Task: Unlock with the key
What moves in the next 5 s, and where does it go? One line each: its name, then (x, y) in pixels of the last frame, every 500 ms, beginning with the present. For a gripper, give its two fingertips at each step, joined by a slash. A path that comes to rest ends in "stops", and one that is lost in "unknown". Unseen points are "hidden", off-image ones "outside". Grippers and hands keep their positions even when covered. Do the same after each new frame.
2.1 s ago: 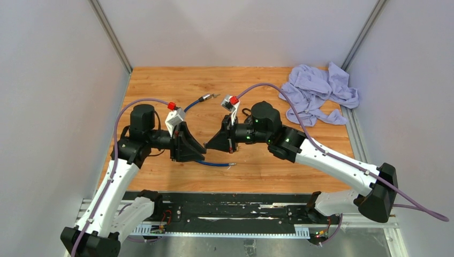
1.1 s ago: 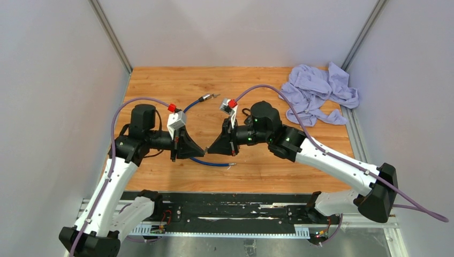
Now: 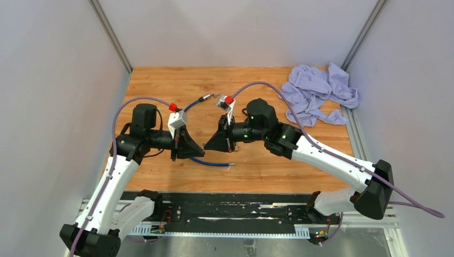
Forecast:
small keys on a ring: (204, 146) (206, 141) (207, 139) (207, 139) (207, 139) (207, 138) (208, 137) (208, 138) stops
robot's left gripper: (205, 153)/(205, 153) (206, 145)/(206, 145) (206, 142)/(206, 142) (207, 142)/(207, 142) (206, 139)/(206, 140) (208, 141)/(207, 145) stops
robot's right gripper: (205, 146)/(205, 145) (206, 142)/(206, 141) (207, 138)/(209, 136) (207, 134)/(208, 134) (207, 134)/(207, 134) (205, 133)/(205, 132) (208, 133)/(208, 133) (208, 133)/(208, 133) stops

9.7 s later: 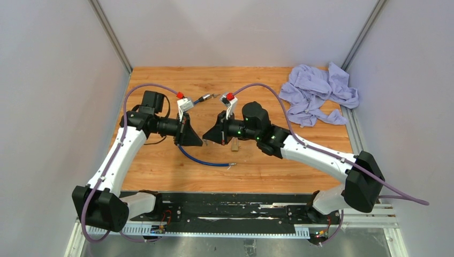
small keys on a ring: (206, 142) (204, 141) (203, 138) (205, 139) (204, 140) (204, 136) (206, 129) (208, 124) (205, 125) stops
robot's left gripper: (203, 143)/(203, 143) (201, 142)/(203, 148) (204, 145)/(204, 147) (204, 146)/(204, 146) (204, 144)/(204, 151) (201, 138)/(204, 145) (194, 119)/(204, 128) (196, 118)/(204, 126) (197, 124)/(201, 131) (200, 125)/(203, 129) (201, 126)/(203, 129)
robot's right gripper: (203, 136)/(203, 136) (203, 136)/(203, 136) (201, 132)/(201, 132) (203, 132)/(203, 132) (204, 133)/(204, 132) (202, 131)/(202, 131) (207, 122)/(207, 122) (208, 116)/(208, 116) (205, 117)/(205, 117) (202, 118)/(202, 118) (201, 119)/(201, 119)

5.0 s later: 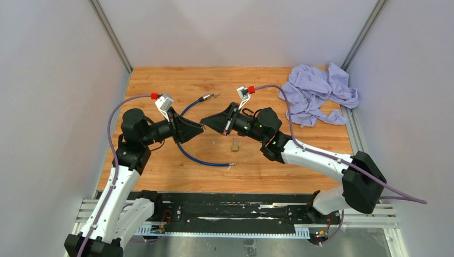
small keys on a ring: (203, 126) (201, 127) (201, 129) (201, 131) (199, 135) (187, 144) (194, 136) (199, 130) (200, 128) stops
robot's left gripper: (201, 126)/(203, 129) (201, 131)/(203, 135) (202, 131)/(203, 134) (202, 134)/(202, 134) (200, 137)/(200, 137) (184, 138)/(184, 138) (193, 131)/(193, 131) (201, 120)/(201, 120) stops
robot's right gripper: (201, 119)/(201, 119) (201, 120)/(201, 120) (200, 122)/(200, 122) (200, 124)/(200, 124) (198, 129)/(200, 127) (211, 119)/(215, 115) (210, 120)/(215, 116) (201, 123)/(202, 122) (199, 117)/(199, 117) (201, 120)/(201, 120) (201, 121)/(201, 121)

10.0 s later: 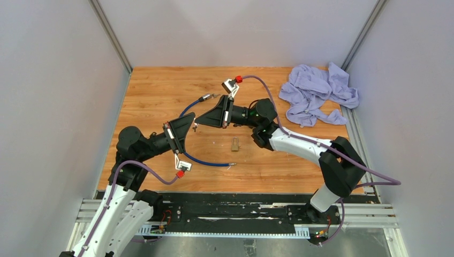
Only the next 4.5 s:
small keys on a ring: (195, 126) (197, 127) (213, 137) (221, 147) (216, 150) (232, 148) (258, 147) (266, 147) (272, 148) (273, 148)
robot's left gripper: (195, 113)/(195, 113) (194, 111)/(193, 114) (188, 115)/(187, 134) (205, 135)/(205, 155) (209, 135)/(210, 148) (205, 119)/(208, 138) (221, 131)/(210, 144) (233, 139)/(223, 144) (235, 138)/(227, 142) (231, 142)/(229, 143)
robot's right gripper: (195, 121)/(195, 121) (198, 123)/(197, 123) (213, 133)/(213, 133) (221, 144)/(221, 144) (212, 149)/(212, 149) (236, 141)/(236, 141) (262, 143)/(263, 143) (271, 142)/(272, 142) stops

